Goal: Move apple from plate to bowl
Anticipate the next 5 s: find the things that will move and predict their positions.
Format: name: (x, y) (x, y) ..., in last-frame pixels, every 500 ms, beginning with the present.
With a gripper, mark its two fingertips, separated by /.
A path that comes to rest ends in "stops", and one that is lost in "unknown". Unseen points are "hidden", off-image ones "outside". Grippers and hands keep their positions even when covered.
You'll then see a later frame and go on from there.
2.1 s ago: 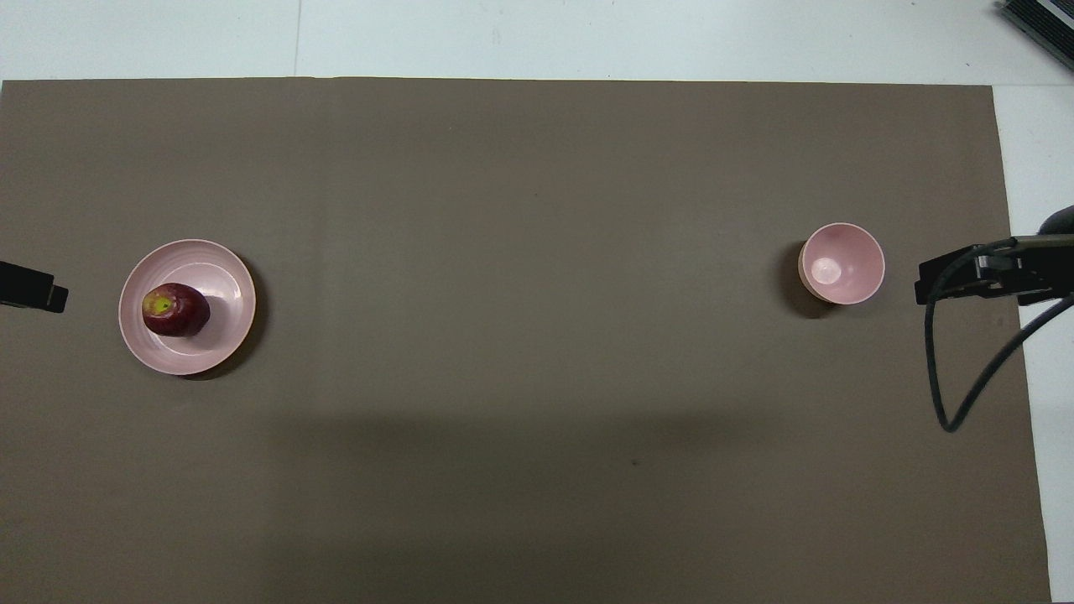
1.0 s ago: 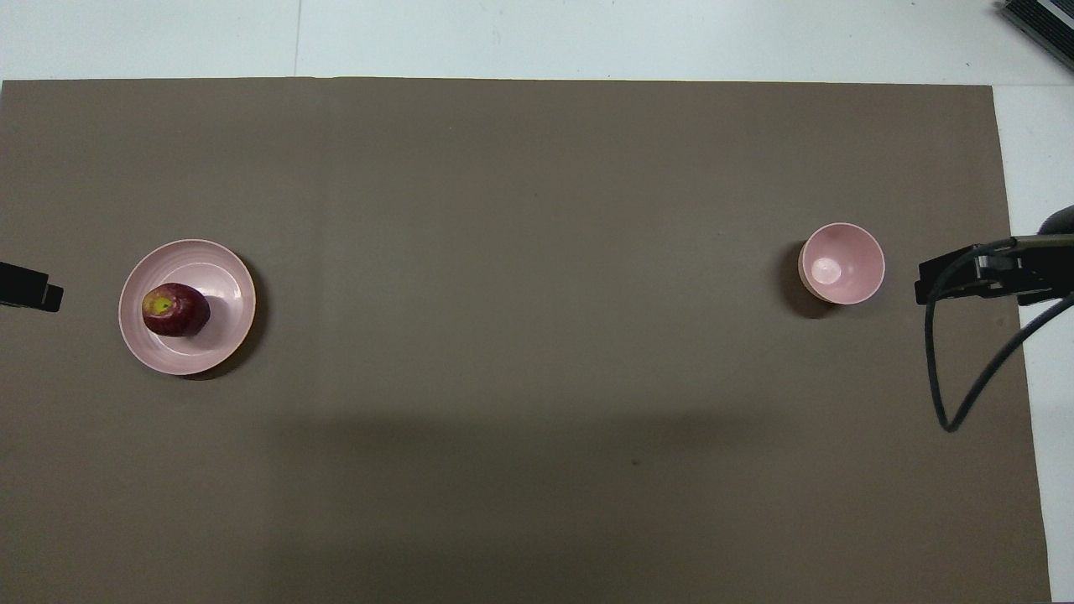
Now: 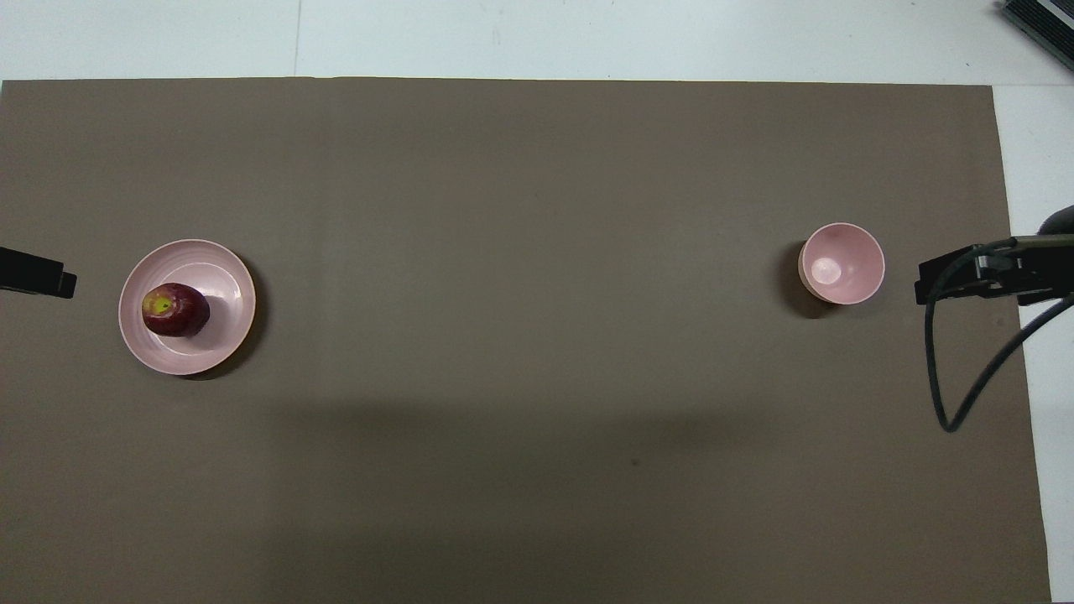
dark red apple: (175, 310) (175, 310) (175, 310) (175, 310) (175, 310) (175, 310) (192, 303) (248, 297) (314, 299) (353, 300) (373, 296)
robot's left gripper: (62, 286)/outside (115, 284)/(30, 274) (150, 289)/(78, 278) (189, 292)/(124, 283) (203, 312)/(143, 304) (196, 315)/(147, 308) (211, 305)/(163, 300) (269, 303)/(226, 300) (340, 300)/(303, 301) (373, 298)/(338, 302) (389, 296)/(353, 299)
robot's right gripper: (1021, 294)/(924, 293) (1021, 294)/(924, 293) (1021, 294)/(924, 293) (1037, 295)/(940, 291) (1029, 297)/(932, 295) (998, 300)/(906, 294) (871, 316)/(795, 288) (726, 318)/(672, 268) (584, 303)/(560, 233) (488, 278)/(488, 204) (440, 308)/(446, 232)

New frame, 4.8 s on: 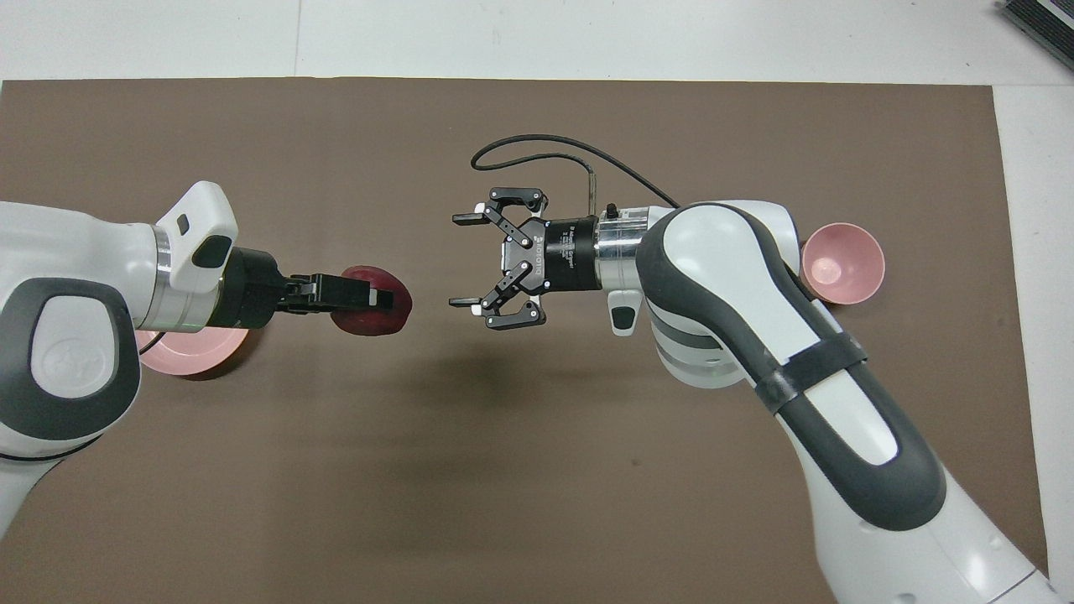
dark red apple: (371, 300) (376, 290) (401, 299) (414, 304) (414, 304) (435, 292) (502, 266) (574, 244) (678, 225) (779, 213) (836, 222)
robot's left gripper: (386, 299)/(351, 302) (393, 287)/(356, 292) (421, 294)/(383, 300) (433, 298)/(394, 305) (433, 297)/(394, 305) (429, 293)/(380, 304) (326, 287)/(266, 289) (210, 263)/(130, 256) (139, 267)/(42, 253) (120, 274)/(23, 255) (95, 284)/outside
robot's right gripper: (455, 299)/(457, 224) (421, 332)/(425, 256) (420, 339)/(423, 263) (407, 336)/(411, 273) (407, 335)/(411, 272) (426, 326)/(425, 263) (507, 290)/(491, 234) (589, 256)/(562, 210) (695, 230)/(653, 203) (805, 204)/(753, 205) (872, 214)/(817, 220)

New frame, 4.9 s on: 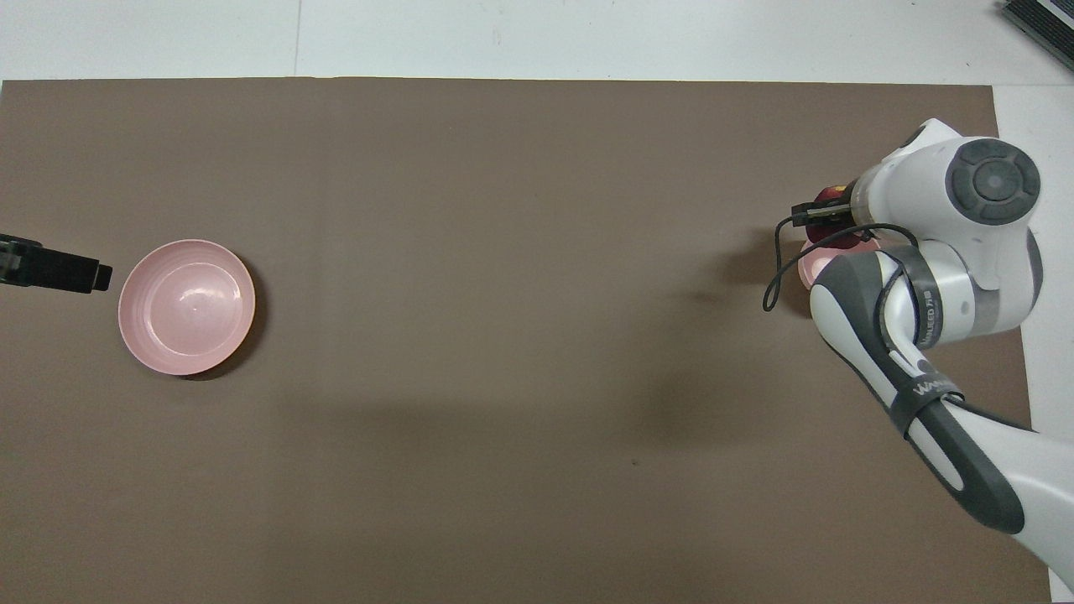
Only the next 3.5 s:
dark red apple: (836, 216) (837, 241) (837, 261) stops
robot's left gripper: (99, 276)/(3, 257) (92, 285)/outside (75, 282)/outside stops
robot's right gripper: (860, 208)/(805, 214) (887, 245)/(831, 251) (867, 257)/(812, 262) (898, 256)/(830, 261) (921, 266)/(845, 267) (1003, 297)/(910, 294) (1049, 304)/(947, 298) (1038, 300)/(940, 298)

